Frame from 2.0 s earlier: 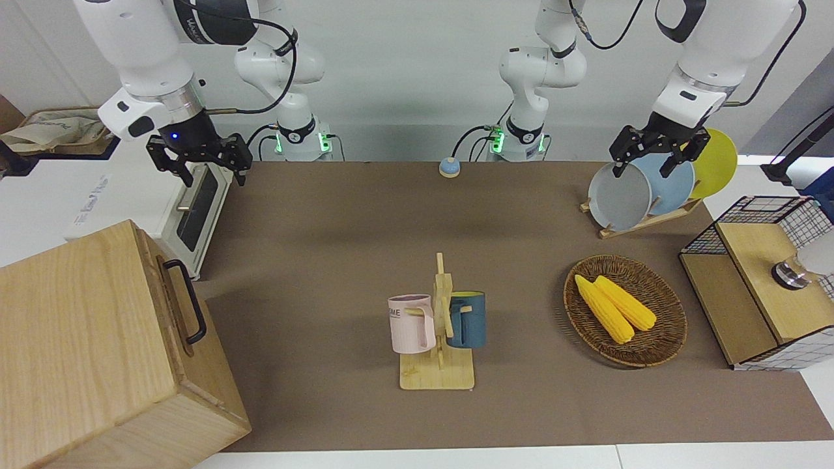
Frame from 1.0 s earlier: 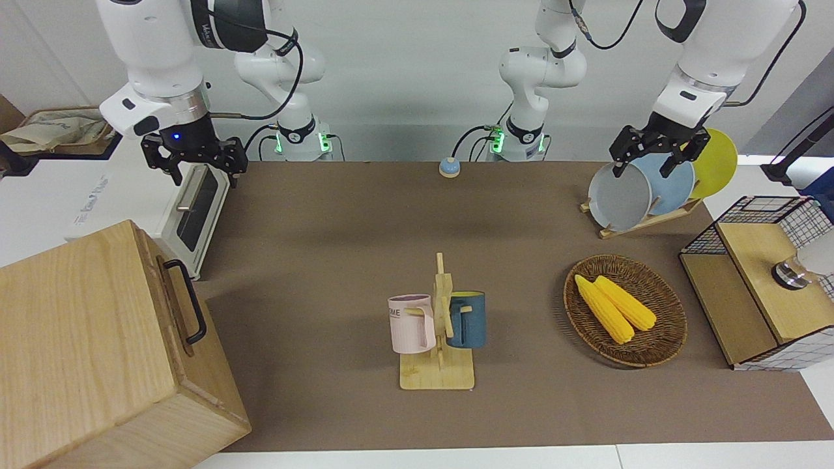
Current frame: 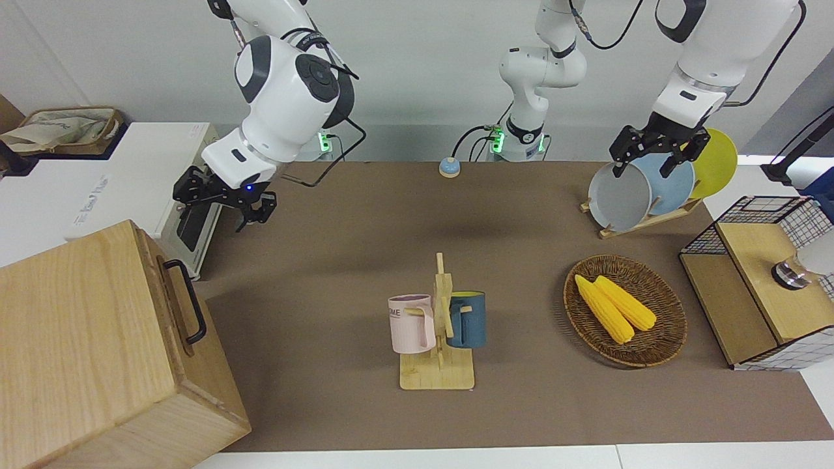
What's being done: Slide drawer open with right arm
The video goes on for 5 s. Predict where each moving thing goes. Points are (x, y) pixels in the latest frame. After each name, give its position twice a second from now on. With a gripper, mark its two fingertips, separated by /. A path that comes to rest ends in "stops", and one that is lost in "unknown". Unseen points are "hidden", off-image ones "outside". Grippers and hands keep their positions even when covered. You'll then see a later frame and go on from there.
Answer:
wooden drawer with black handle: (103, 353) (103, 353) (103, 353) (103, 353) (103, 353) (103, 353) (103, 353) (103, 353) (105, 352) (121, 344) (152, 330)
robot's right gripper: (184, 216)/(234, 229) (185, 245)/(229, 259) (194, 267)/(230, 282) (190, 280)/(219, 295) (187, 289)/(210, 305) (186, 292)/(207, 309) (177, 290)/(198, 310) (173, 297)/(186, 309) (174, 300)/(178, 304) (189, 293)/(193, 297) (228, 275)/(231, 280)

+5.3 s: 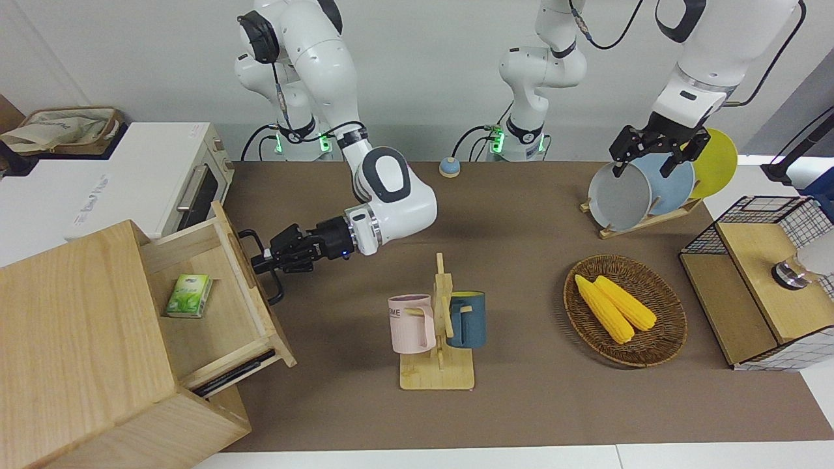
wooden drawer with black handle: (175, 319) (203, 306) (219, 299) (233, 292) (241, 289) stops
small green box: (189, 296) (217, 282) (234, 274) (249, 268) (257, 264) stops
robot's right gripper: (253, 264)/(256, 268) (282, 250)/(284, 255) (299, 242)/(301, 247) (312, 236)/(313, 241) (321, 232)/(323, 237) (322, 233)/(323, 237) (323, 227)/(327, 242) (326, 220)/(334, 246) (331, 217)/(342, 243) (335, 206)/(356, 233) (330, 186)/(358, 212)

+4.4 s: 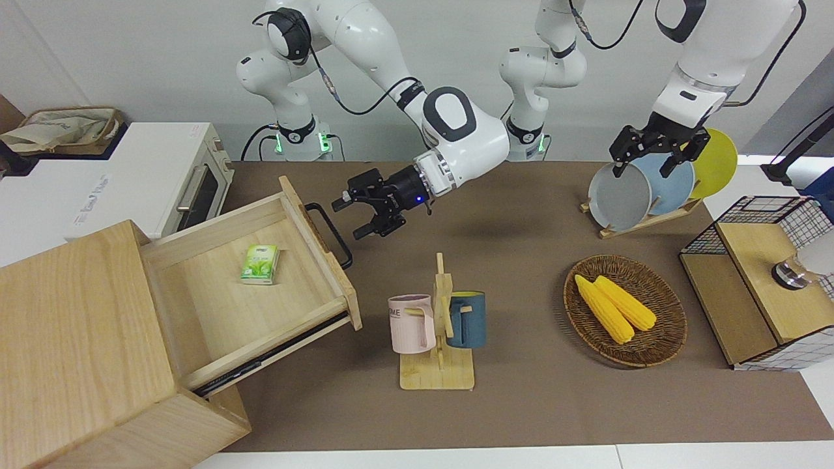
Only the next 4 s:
robot's right gripper: (335, 209)/(354, 235) (333, 191)/(359, 217) (303, 179)/(342, 201) (261, 174)/(310, 189) (211, 169)/(262, 180) (177, 181)/(225, 187) (167, 203)/(215, 205) (175, 208)/(224, 208) (176, 205)/(225, 206)

